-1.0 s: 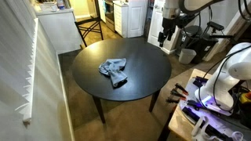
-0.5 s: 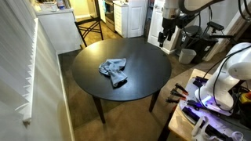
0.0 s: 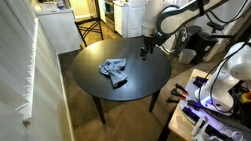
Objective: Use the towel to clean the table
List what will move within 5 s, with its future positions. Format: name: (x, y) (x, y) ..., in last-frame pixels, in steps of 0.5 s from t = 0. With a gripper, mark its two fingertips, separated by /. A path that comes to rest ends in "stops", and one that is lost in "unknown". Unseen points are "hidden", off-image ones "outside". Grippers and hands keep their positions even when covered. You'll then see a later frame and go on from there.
blue towel: (113, 71) (113, 71) (113, 71) (113, 71) (113, 71) (113, 71) (112, 70) (113, 68) (121, 62) (132, 60) (137, 65)
gripper: (152, 53)/(145, 59) (135, 59)/(128, 63) (130, 62)/(122, 66) (129, 63)/(122, 67) (126, 66)/(117, 69) (119, 69)/(110, 72) (114, 70)/(109, 72) (113, 69)/(111, 70) (122, 62)/(120, 62) (132, 59)/(130, 59) (141, 64)/(139, 63)

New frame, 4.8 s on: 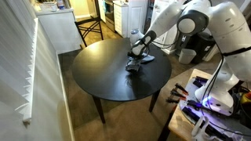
blue towel: (138, 61) (137, 71) (127, 83) (116, 81) (114, 68) (122, 60) (132, 57) (134, 64) (136, 72) (126, 81) (117, 81)
gripper: (138, 61)/(136, 61) (139, 70)/(136, 71) (127, 84)/(124, 85) (116, 80)/(113, 82) (113, 66)/(111, 67) (123, 54)/(121, 55) (135, 55)/(132, 55) (143, 59)/(141, 59) (139, 71)/(137, 71) (125, 81)/(123, 82) (116, 80)/(114, 81)

